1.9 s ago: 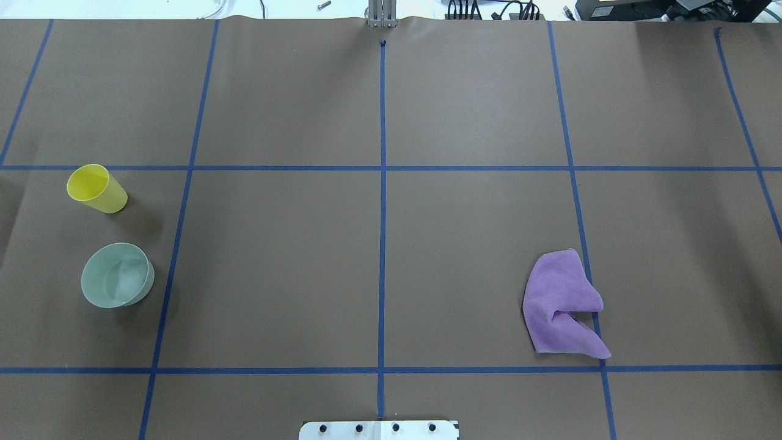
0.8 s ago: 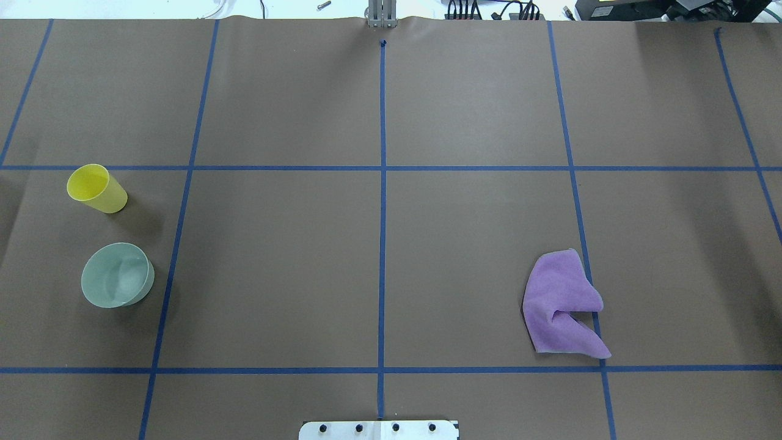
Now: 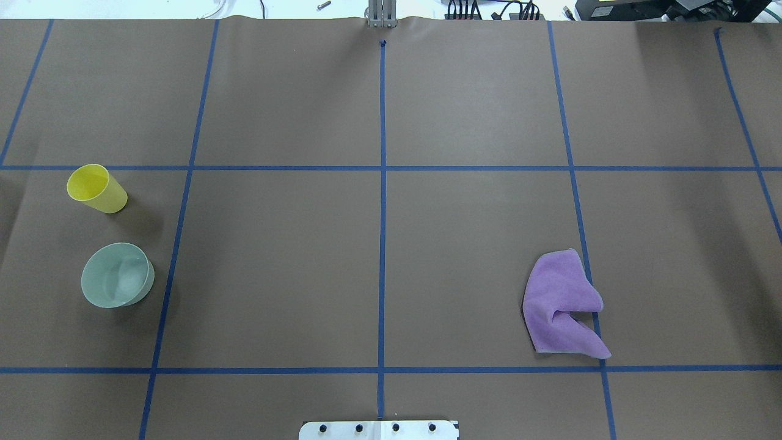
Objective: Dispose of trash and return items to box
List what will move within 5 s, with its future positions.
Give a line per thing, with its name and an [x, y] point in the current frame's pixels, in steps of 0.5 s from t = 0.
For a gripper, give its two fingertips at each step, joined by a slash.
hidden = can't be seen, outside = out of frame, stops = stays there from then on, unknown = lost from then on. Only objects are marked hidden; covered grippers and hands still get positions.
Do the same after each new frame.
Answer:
yellow cup: [96, 188] [96, 188] [96, 188] [96, 188] [96, 188] [96, 188] [101, 187] [70, 171] hidden hidden hidden
robot's left gripper: outside outside [38, 184]/[89, 182] [78, 185]/[127, 185] [91, 178]/[137, 178] [95, 178]/[139, 178] [112, 180]/[130, 180] [71, 159]/[72, 159] outside outside outside

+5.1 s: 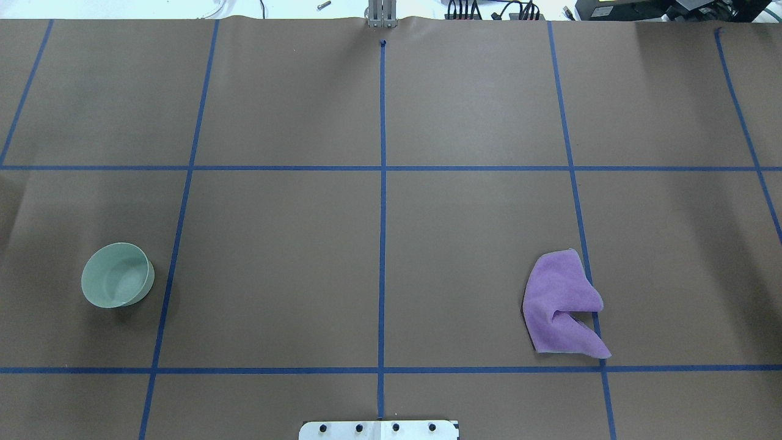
pale green bowl: [117, 275] [117, 275] [117, 275] [117, 275] [117, 275] [117, 275] [120, 274] [117, 271] [66, 249] hidden hidden
robot's left gripper: outside outside outside outside [32, 210]/[76, 212] [65, 254]/[106, 257] [84, 266]/[108, 268] [93, 271]/[95, 271] [13, 237]/[14, 237] outside outside
robot's right gripper: outside outside outside outside outside [764, 178]/outside [708, 187]/[755, 192] [683, 197]/[730, 202] [664, 207]/[710, 212] [634, 219]/[679, 224] [630, 221]/[675, 226]

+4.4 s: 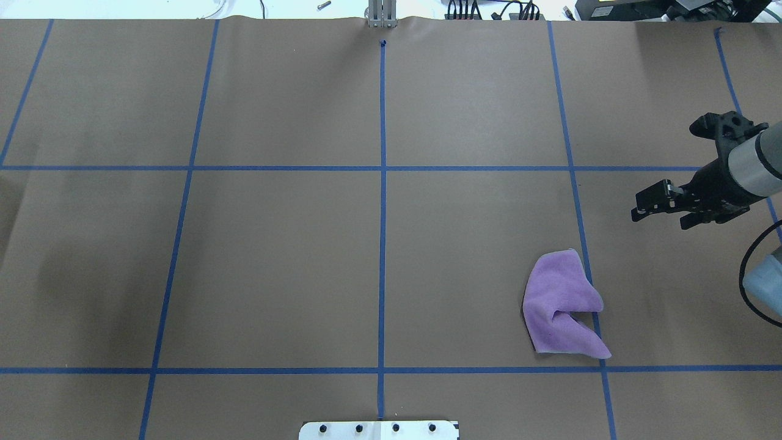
robot's right gripper: [637, 217]/[682, 223] [630, 220]/[675, 226] [627, 222]/[672, 227] [627, 223]/[671, 228] [626, 224]/[671, 229] [625, 227]/[669, 231] [624, 229]/[668, 233] [618, 236]/[663, 240] [590, 257]/[635, 262] [548, 280]/[592, 287] [540, 296]/[576, 302]

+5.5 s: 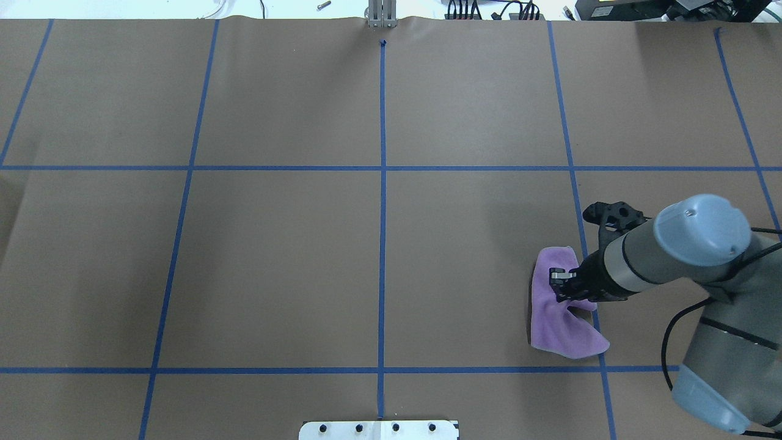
purple cloth: [565, 306] [660, 260] hidden hidden hidden hidden hidden hidden hidden hidden hidden
robot's left gripper: outside outside [9, 173]/[52, 158] [64, 175]/[107, 160] [77, 174]/[120, 159] [77, 174]/[120, 159] [64, 176]/[107, 165] [29, 167]/[78, 165] outside/[35, 169] outside/[13, 176] outside/[13, 177]
robot's right gripper: [566, 292]/[571, 293] [671, 247]/[673, 247] outside outside outside outside outside outside [757, 181]/outside stops

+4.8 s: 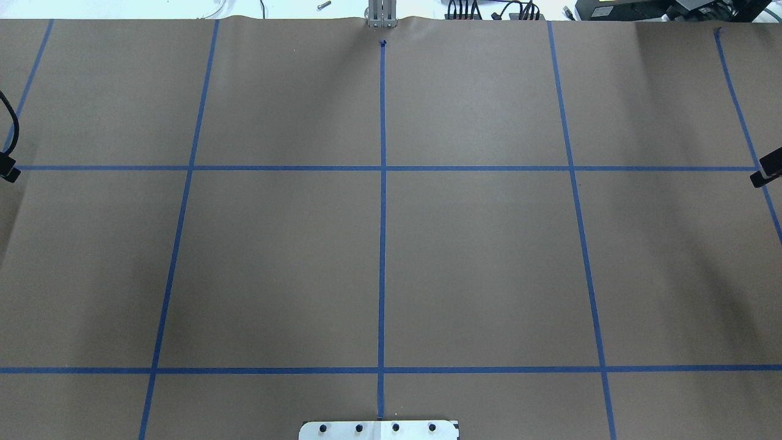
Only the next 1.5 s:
robot's left gripper: outside/[13, 177] outside/[14, 177] outside/[11, 180] outside
robot's right gripper: [754, 183]/outside [757, 183]/outside [762, 186]/outside [781, 187]/outside

